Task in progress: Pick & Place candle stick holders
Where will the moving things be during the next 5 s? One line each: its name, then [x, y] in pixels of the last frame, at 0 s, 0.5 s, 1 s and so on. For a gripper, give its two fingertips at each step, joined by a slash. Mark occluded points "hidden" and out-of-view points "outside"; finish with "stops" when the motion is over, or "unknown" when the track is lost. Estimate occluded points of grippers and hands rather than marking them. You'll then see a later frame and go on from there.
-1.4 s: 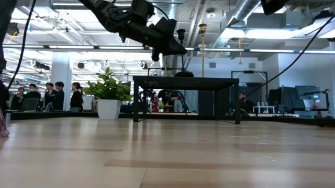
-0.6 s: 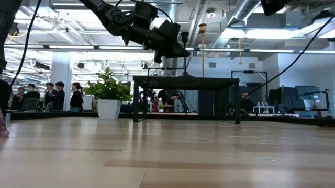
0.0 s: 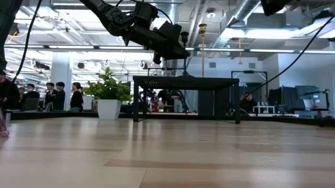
pink ribbed glass candle holder: [3, 124] [3, 124] [3, 124] [3, 124] [3, 124] [3, 124] [3, 124] [3, 124] [3, 124] [3, 122] [4, 112]
robot's left gripper: [187, 56]/[189, 55] [185, 57]/[190, 53] [176, 43]/[180, 38] [156, 19]/[156, 19] [109, 4]/[109, 4] outside outside outside outside outside outside

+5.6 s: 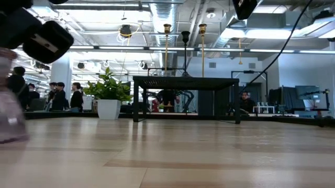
pink ribbed glass candle holder: [8, 100] [61, 102] [113, 104] [131, 105] stops
robot's left gripper: outside [74, 82]/[67, 80] [126, 79]/[123, 78] [133, 78]/[130, 76] [136, 65]/[131, 61] [111, 50]/[110, 49] [92, 71]/[92, 71] [88, 72]/[88, 72] [100, 80]/[91, 78] [111, 86]/[97, 82] [131, 91]/[121, 88]

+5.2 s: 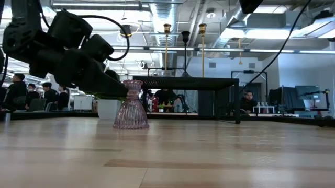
pink ribbed glass candle holder: [131, 105] [132, 105] [132, 105] [130, 101] [129, 98] [144, 48] [155, 38] [158, 51] [160, 61] [161, 66] [161, 66]
robot's left gripper: [135, 95]/[126, 93] [144, 101]/[137, 98] [143, 99]/[139, 96] [143, 98]/[139, 96] [141, 94]/[139, 90] [153, 43]/[152, 37] [160, 31]/[162, 26] [161, 48]/[164, 45] [162, 62]/[166, 59] [163, 66]/[167, 63] [162, 67]/[167, 64]

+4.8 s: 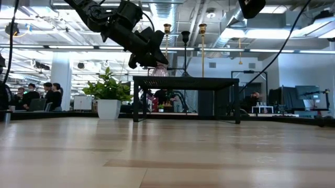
robot's left gripper: [162, 67]/[167, 64] [162, 66]/[169, 62] [161, 53]/[169, 47] [165, 20]/[168, 11] [168, 9]/[168, 8] [167, 12]/[167, 12] [167, 12]/[167, 12] [167, 12]/[167, 12] [167, 12]/[167, 12] [166, 16]/[166, 15] [165, 18]/[165, 17]
robot's right gripper: outside outside outside outside outside outside outside outside outside outside [292, 42]/[292, 42]

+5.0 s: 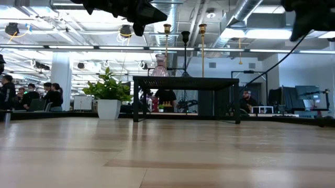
black metal candlestick holder: [327, 122] [327, 122] [327, 122] [327, 122] [327, 122] [327, 122] [327, 122] [322, 121] [309, 105] [283, 70] [258, 46]
robot's left gripper: [165, 18]/[165, 17] [165, 18]/[165, 18] [163, 24]/[163, 24] [163, 24]/[163, 24] [162, 25]/[162, 25] [162, 25]/[162, 25] [161, 27]/[161, 27] [161, 27]/[161, 27] [161, 27]/[161, 27] [161, 27]/[161, 27] [156, 13]/[156, 13]
robot's right gripper: [292, 42]/[292, 42] [308, 64]/[308, 64] [312, 84]/[312, 84] [314, 98]/[314, 98] outside outside outside outside [330, 109]/[330, 109] [275, 68]/[275, 68] [251, 42]/[251, 42]

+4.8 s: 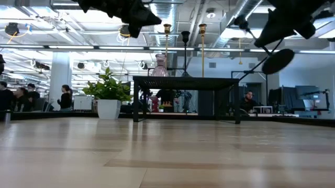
black metal candlestick holder: [265, 47] [247, 44] [229, 41] [218, 44] [215, 52] [215, 55] [212, 56] [210, 58] [212, 55] stops
robot's left gripper: [160, 23]/[160, 23] [152, 2]/[151, 2] [151, 10]/[151, 10] [150, 15]/[150, 15] stops
robot's right gripper: [256, 46]/[256, 46] [247, 37]/[247, 37] [228, 37]/[228, 37] [212, 46]/[212, 46] [210, 52]/[210, 52] [212, 56]/[212, 56] [207, 63]/[207, 63] [206, 64]/[206, 64] [206, 71]/[209, 72] [207, 56]/[215, 59] [220, 45]/[223, 49]

